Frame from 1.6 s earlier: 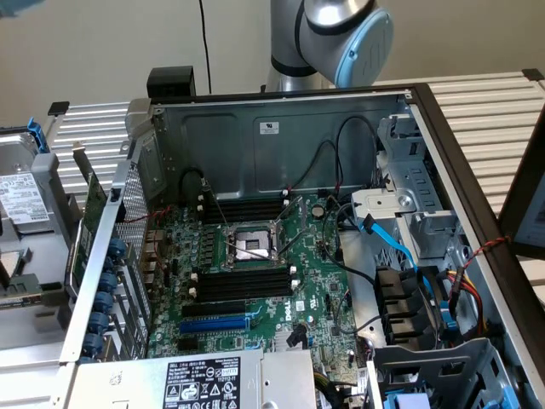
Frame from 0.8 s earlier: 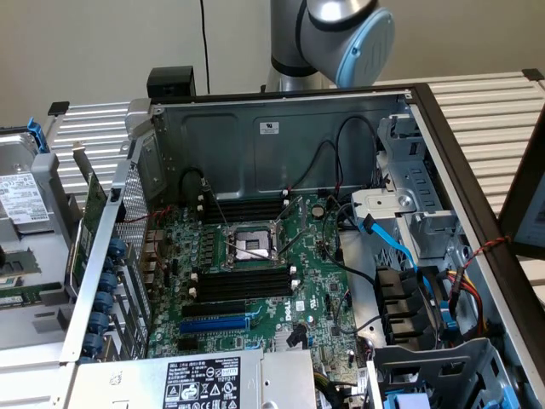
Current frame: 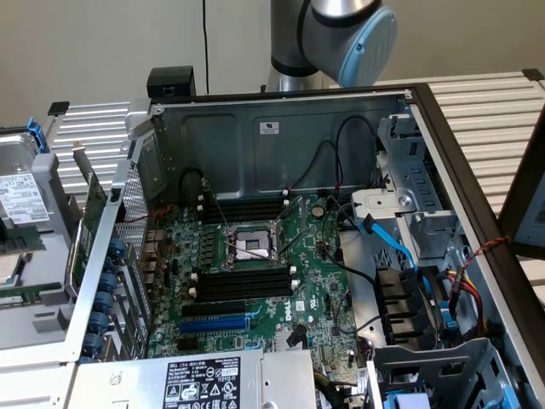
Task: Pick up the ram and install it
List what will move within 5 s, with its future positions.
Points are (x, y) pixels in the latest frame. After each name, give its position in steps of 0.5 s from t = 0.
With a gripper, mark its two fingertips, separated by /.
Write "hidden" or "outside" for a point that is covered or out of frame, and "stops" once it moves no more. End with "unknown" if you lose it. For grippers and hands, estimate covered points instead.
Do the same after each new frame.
green RAM stick: (0, 242) (0, 224) (0, 205) (4, 189) (12, 177) (21, 164) (36, 159) (55, 157) (73, 156) (92, 155) (113, 157)
black robot gripper: (0, 240)/(2, 235) (1, 223)/(3, 218) (3, 206)/(5, 200) (9, 190)/(11, 185) (23, 178)/(25, 173) (36, 166)/(39, 161) (53, 160)/(55, 155) (72, 159)/(74, 154) (90, 157)/(92, 152) (109, 156)/(111, 151) (131, 157)/(133, 152)

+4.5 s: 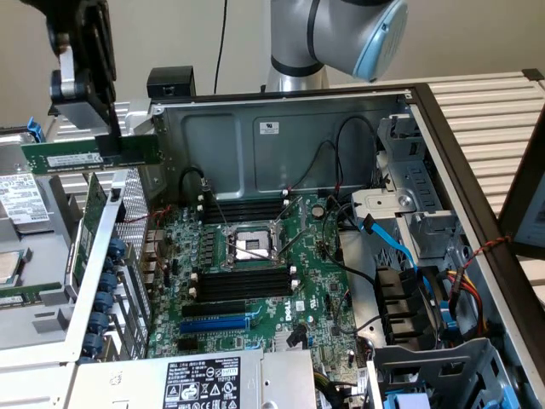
green RAM stick: (92, 155) (113, 157) (137, 158) (159, 158) (177, 160) (197, 158) (206, 149) (212, 144) (217, 141) (220, 141) (221, 139)
black robot gripper: (109, 156)/(111, 151) (131, 157)/(133, 152) (156, 158)/(157, 153) (178, 158)/(179, 153) (197, 159)/(197, 154) (216, 158)/(217, 153) (224, 148)/(224, 143) (230, 143)/(230, 138) (235, 141)/(235, 135) (237, 140)/(237, 135) (239, 138)/(239, 133)

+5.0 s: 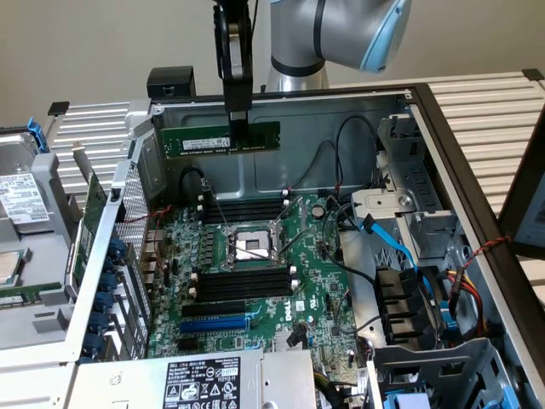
green RAM stick: (221, 139) (222, 138) (224, 139) (226, 141) (228, 143) (230, 146) (231, 154) (232, 162) (234, 171) (235, 179) (236, 186)
black robot gripper: (239, 138)/(239, 133) (240, 138)/(240, 132) (241, 138)/(241, 133) (243, 141)/(243, 136) (244, 143)/(244, 138) (246, 146)/(246, 141) (247, 154)/(247, 149) (248, 162)/(248, 157) (249, 170)/(249, 165) (250, 178)/(250, 173) (251, 186)/(251, 181)

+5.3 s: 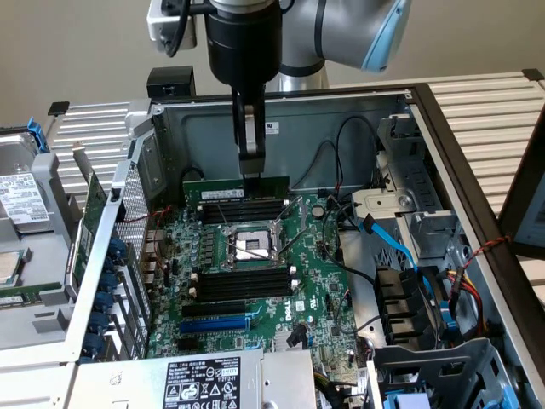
green RAM stick: (237, 191) (238, 211) (240, 226) (240, 232) (241, 238) (242, 244) (242, 251) (243, 256) (243, 260) (243, 264) (243, 268)
black robot gripper: (252, 190)/(252, 185) (254, 211)/(254, 206) (255, 226)/(255, 221) (255, 232)/(255, 227) (255, 238)/(255, 233) (256, 244)/(256, 239) (257, 250)/(257, 245) (257, 256)/(257, 251) (257, 259)/(257, 254) (258, 263)/(258, 258) (258, 267)/(258, 262)

